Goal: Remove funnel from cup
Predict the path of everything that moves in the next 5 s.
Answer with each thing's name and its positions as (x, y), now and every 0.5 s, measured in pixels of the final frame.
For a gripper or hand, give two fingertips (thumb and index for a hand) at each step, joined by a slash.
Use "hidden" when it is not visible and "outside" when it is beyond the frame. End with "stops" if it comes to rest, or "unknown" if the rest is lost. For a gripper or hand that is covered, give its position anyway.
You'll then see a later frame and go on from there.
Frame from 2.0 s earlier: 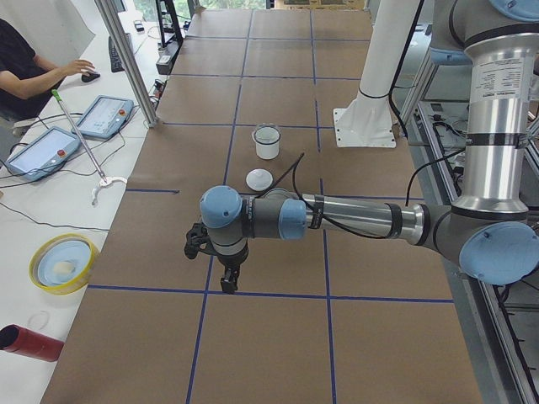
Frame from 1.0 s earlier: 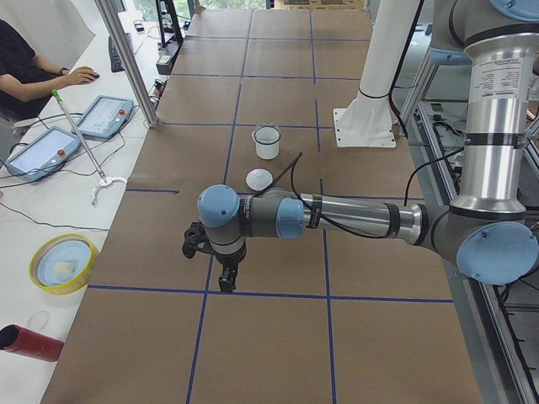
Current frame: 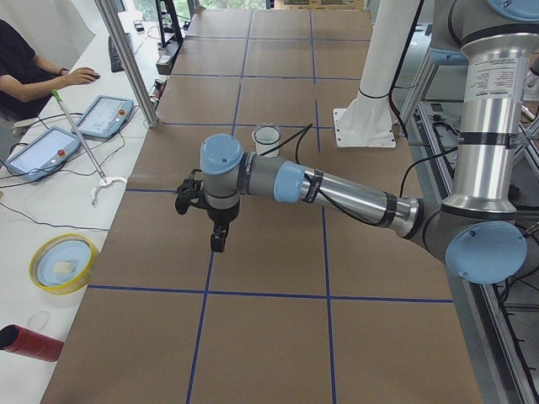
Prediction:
robot's left gripper: (220, 248)/(228, 221) (221, 183)/(229, 160) (231, 149)/(238, 131) (248, 139)/(252, 123) (262, 143)/(263, 128) (264, 147)/(265, 136) (266, 146)/(266, 141) (266, 143)/(267, 142) (266, 142)/(267, 142) (266, 141)/(266, 140) (255, 133)/(255, 132)

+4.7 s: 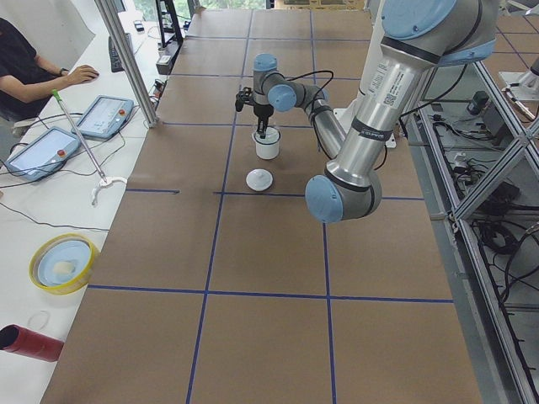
clear plastic funnel: (268, 134) (257, 125) (247, 116) (228, 109) (198, 105) (189, 115) (190, 132) (203, 141) (202, 144) (201, 147) (198, 148)
robot's left gripper: (263, 139)/(263, 138) (249, 129)/(249, 129) (240, 124)/(241, 123) (223, 119)/(223, 119) (195, 115)/(195, 115) (178, 128)/(179, 127) (190, 144)/(191, 143) (207, 153)/(207, 152) (208, 155)/(209, 155) (203, 159)/(203, 158) (196, 159)/(196, 159)

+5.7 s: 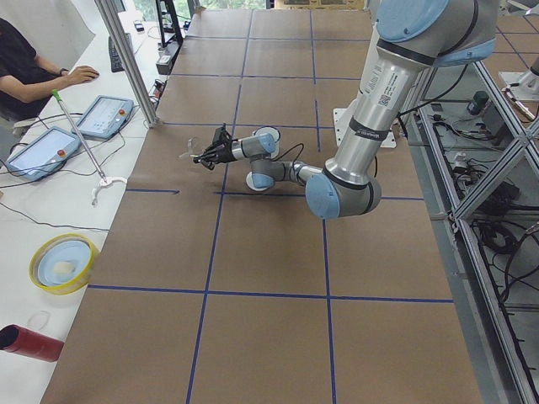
human hand (person's left, with wristwatch) on the right: (81, 72)/(91, 69) (81, 72)/(91, 69) (81, 72)/(91, 69) outside outside outside (65, 76)/(70, 75) stops
robot's left gripper: (195, 161)/(195, 161) (194, 165)/(197, 157) (195, 163)/(200, 148) (198, 142)/(207, 126) (209, 136)/(219, 120) (228, 156)/(234, 139) (237, 172)/(240, 155) (250, 176)/(251, 159) (256, 181)/(256, 165) (258, 180)/(258, 167) (258, 178)/(258, 170)

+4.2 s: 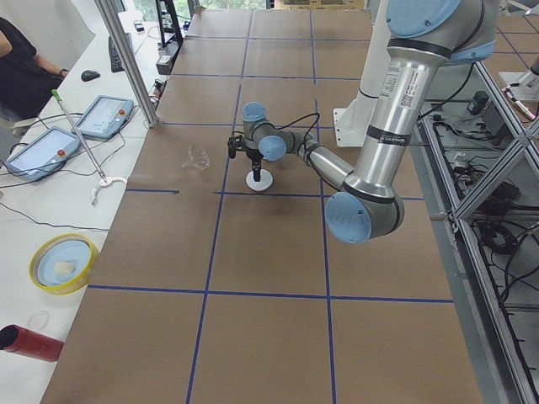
white round lid: (259, 179) (259, 179) (259, 179) (260, 175) (261, 171) (264, 157) (268, 140) (271, 123) (270, 123) (268, 127) (265, 131)
robot's left gripper: (257, 181)/(257, 166) (258, 179)/(258, 168) (258, 178)/(258, 170) (258, 177)/(258, 171) (259, 171)/(259, 164) (259, 159)/(260, 153) (258, 138)/(258, 132) (270, 120)/(269, 114) (270, 122)/(269, 117) (264, 127)/(264, 122) (263, 130)/(263, 124)

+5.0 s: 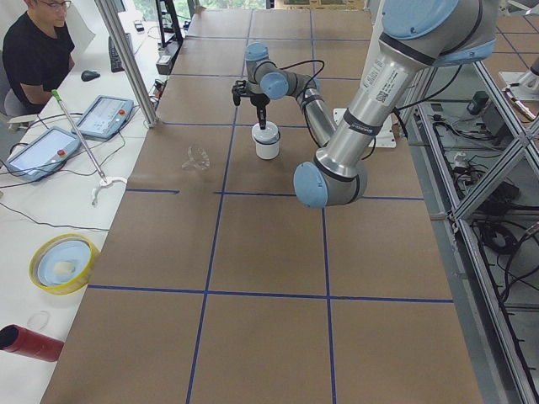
human hand (person's right) on the left: outside (56, 90)/(61, 93) (56, 89)/(61, 92) (56, 86)/(61, 90) (56, 84)/(61, 88) (55, 86)/(61, 90) (53, 76)/(61, 80) (50, 63)/(62, 68) (47, 49)/(62, 56) (34, 34)/(46, 39) (20, 18)/(28, 22)
human hand (person's left, with wristwatch) on the right: outside (61, 76)/(66, 78) (81, 62)/(85, 63) (115, 38)/(120, 37) (148, 13)/(155, 11) (129, 10)/(136, 7) (106, 21)/(112, 19) (82, 34)/(87, 34) (58, 48)/(62, 49) (59, 55)/(64, 57) (61, 62)/(67, 64)
robot's left gripper: (263, 130)/(263, 124) (263, 129)/(263, 124) (264, 130)/(264, 124) (265, 131)/(265, 125) (266, 131)/(265, 125) (266, 131)/(265, 126) (266, 133)/(266, 127) (266, 133)/(266, 124) (266, 133)/(265, 119) (265, 129)/(265, 114) (244, 130)/(248, 113)

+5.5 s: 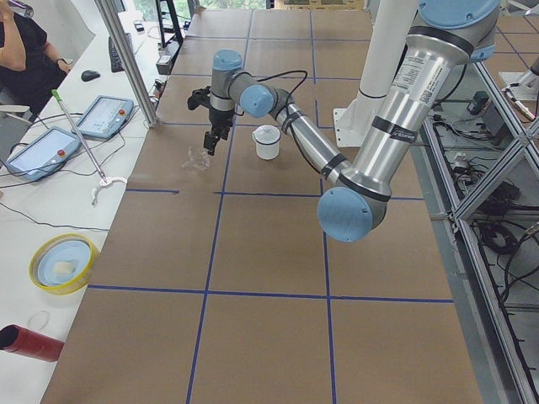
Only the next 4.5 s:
human hand (person's right) on the left: (8, 4)/(13, 7) outside outside outside (32, 35)/(50, 42) (35, 34)/(53, 41) (38, 29)/(56, 35) (49, 32)/(65, 37) (74, 47)/(83, 52) (83, 52)/(89, 57)
human hand (person's left, with wristwatch) on the right: (63, 68)/(69, 71) (63, 68)/(69, 71) (63, 68)/(69, 71) (58, 59)/(63, 60) (51, 45)/(54, 46) (54, 41)/(56, 43) (56, 40)/(59, 41) (78, 34)/(83, 33) (132, 18)/(137, 14) (152, 16)/(159, 13)
robot's left gripper: (211, 156)/(224, 142) (195, 207)/(209, 188) (215, 266)/(222, 239) (237, 285)/(241, 256) (237, 287)/(243, 258) (238, 290)/(245, 261) (242, 293)/(249, 264) stops

